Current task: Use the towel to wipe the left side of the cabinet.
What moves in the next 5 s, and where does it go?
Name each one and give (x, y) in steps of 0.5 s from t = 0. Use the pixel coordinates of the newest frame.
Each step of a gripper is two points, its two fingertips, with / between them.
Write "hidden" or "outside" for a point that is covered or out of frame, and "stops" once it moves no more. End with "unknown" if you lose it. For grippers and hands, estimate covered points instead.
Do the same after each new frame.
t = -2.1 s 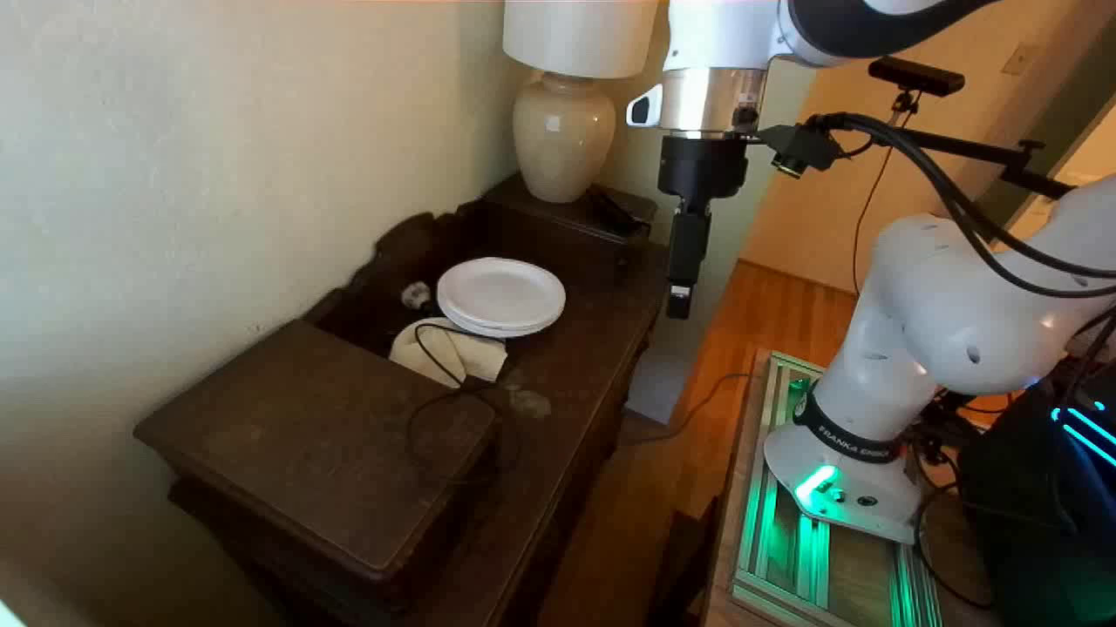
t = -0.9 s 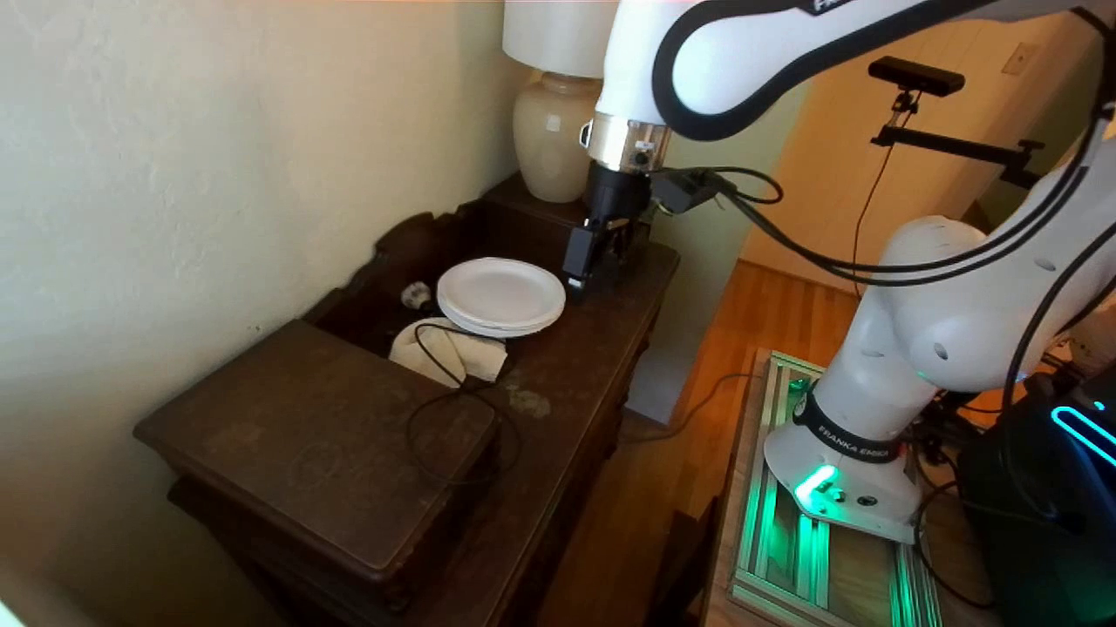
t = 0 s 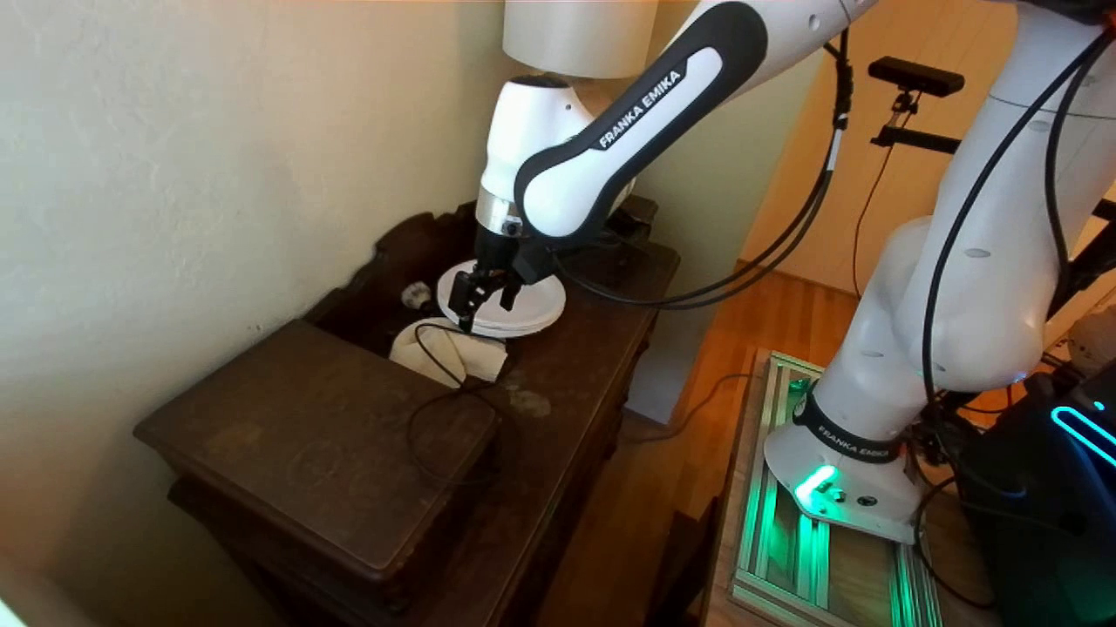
cream towel: (446, 355) (446, 355) (446, 355) (446, 355) (443, 355) (439, 353) (435, 349) (436, 333) (452, 334) (465, 323) (473, 302)
black cable: (460, 411) (460, 411) (460, 411) (460, 411) (460, 411) (459, 409) (460, 409) (473, 409) (481, 410) stops
gripper: (503, 307)/(466, 327) (499, 309)/(460, 329) (491, 321)/(451, 338) (472, 331)/(430, 346) (459, 340)/(419, 354) (444, 345)/(427, 352) (432, 341)/(428, 343) (439, 313)/(434, 315) (472, 308)/(468, 308) (484, 301)/(479, 301) (488, 261)/(484, 260)

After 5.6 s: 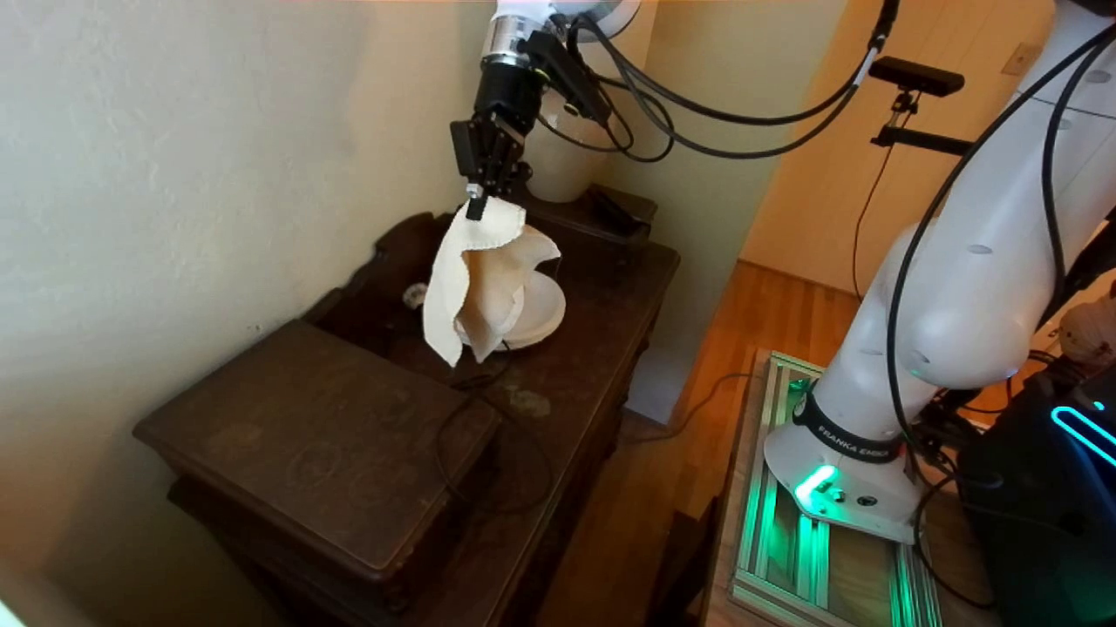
cream towel: (483, 277) (437, 272) (398, 326) (377, 371) (365, 383) (347, 406) (337, 415) (337, 420) (349, 431) (400, 435) (384, 399)
black cable: (488, 415) (488, 415) (488, 415) (488, 415) (488, 415) (488, 415) (488, 415) (488, 415) (491, 415) (511, 424) (521, 442)
gripper: (483, 223)/(478, 221) (436, 206)/(433, 203) (402, 296)/(399, 294) (383, 334)/(379, 332) (369, 346)/(366, 346) (348, 382)/(346, 384) (343, 393)/(341, 396) (347, 408)/(345, 410) (362, 424)/(361, 426) (431, 430)/(430, 431) (402, 387)/(400, 389)

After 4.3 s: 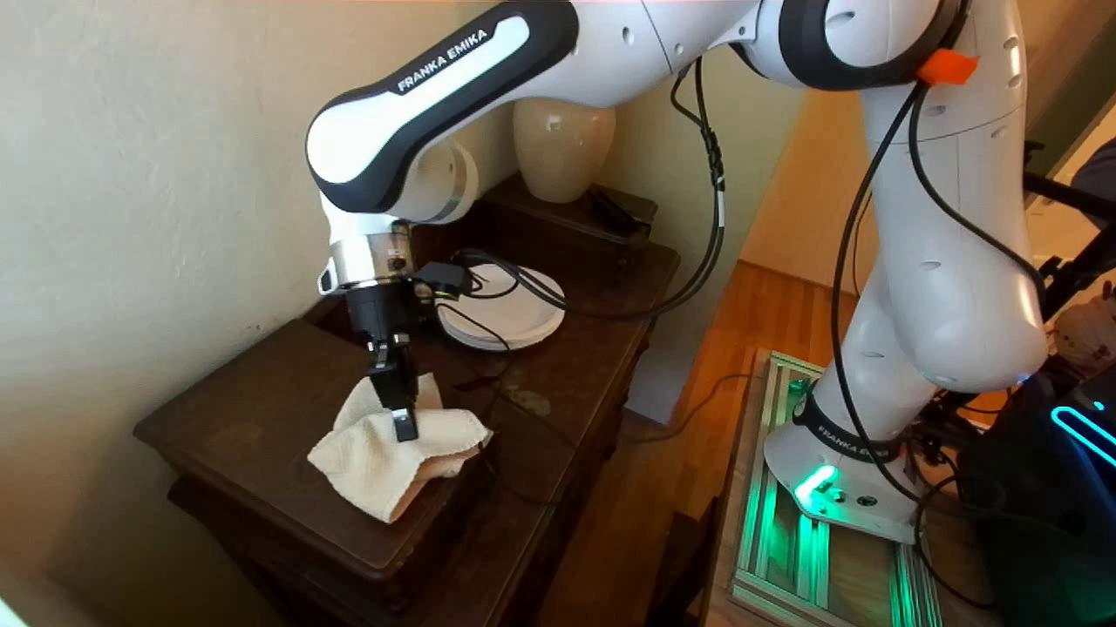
cream towel: (394, 446) (407, 412) (338, 373) (310, 403) (281, 434) (349, 457) (406, 448) (388, 408) (348, 375) (312, 370) (292, 397)
black cable: (506, 415) (521, 442) stops
gripper: (414, 435)/(413, 437) (423, 401)/(421, 403) (355, 363)/(352, 365) (315, 372)/(312, 375) (300, 421)/(297, 424) (364, 440)/(361, 443) (419, 432)/(416, 434) (404, 394)/(401, 396) (365, 365)/(362, 367) (331, 356)/(328, 359) (291, 379)/(287, 381)

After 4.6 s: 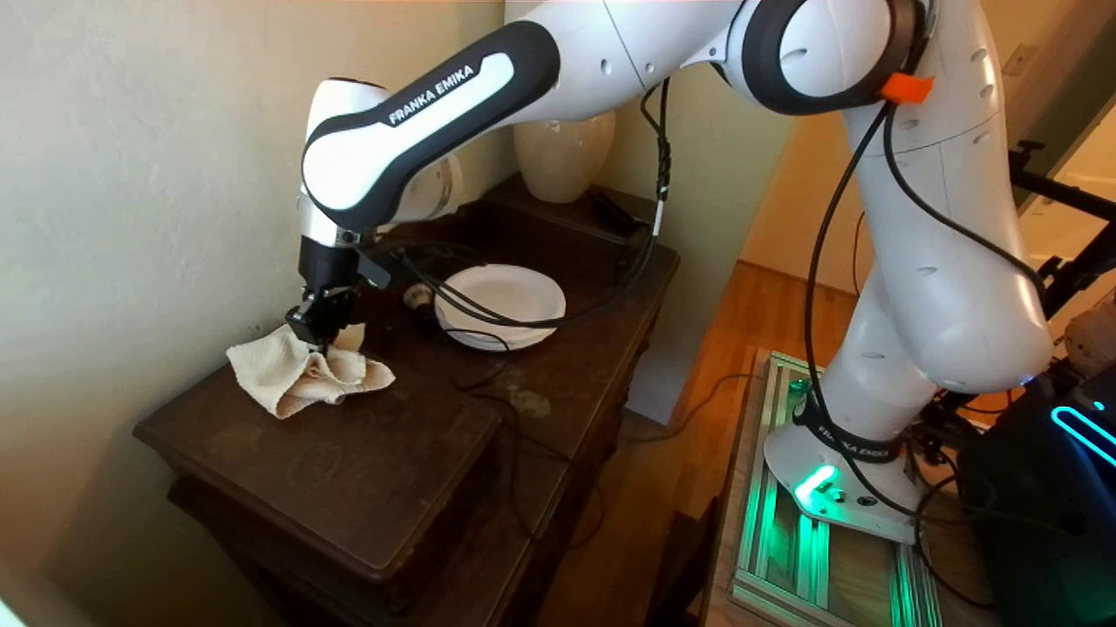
cream towel: (305, 369) (288, 404) (281, 432) (332, 417) (384, 402) (394, 384) (396, 335) (425, 293) (460, 278) (507, 280) (534, 291)
gripper: (324, 359)/(321, 361) (283, 387)/(280, 389) (300, 423)/(297, 426) (375, 425)/(372, 428) (428, 395)/(425, 397) (405, 371)/(402, 374) (390, 299)/(386, 301) (431, 241)/(427, 242) (454, 236)/(450, 237) (519, 233)/(515, 235) (550, 261)/(546, 262)

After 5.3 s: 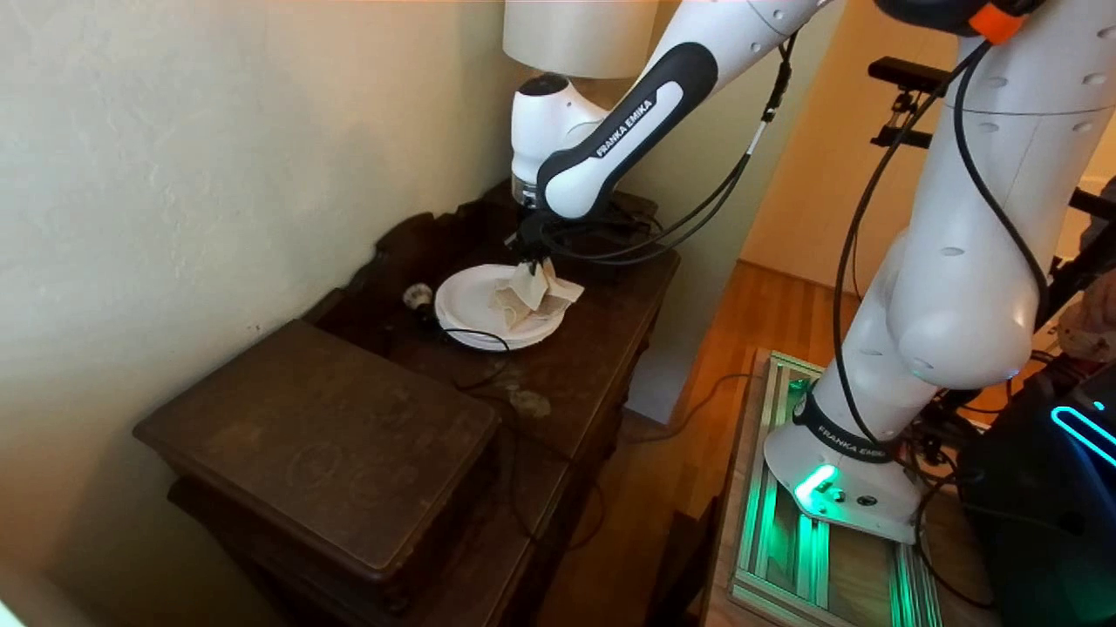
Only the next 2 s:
cream towel: (532, 296) (502, 299) stops
gripper: (537, 269)/(533, 270) (496, 276)/(485, 278) (494, 265)/(460, 272) (537, 233)/(495, 248) (547, 204)/(509, 227)

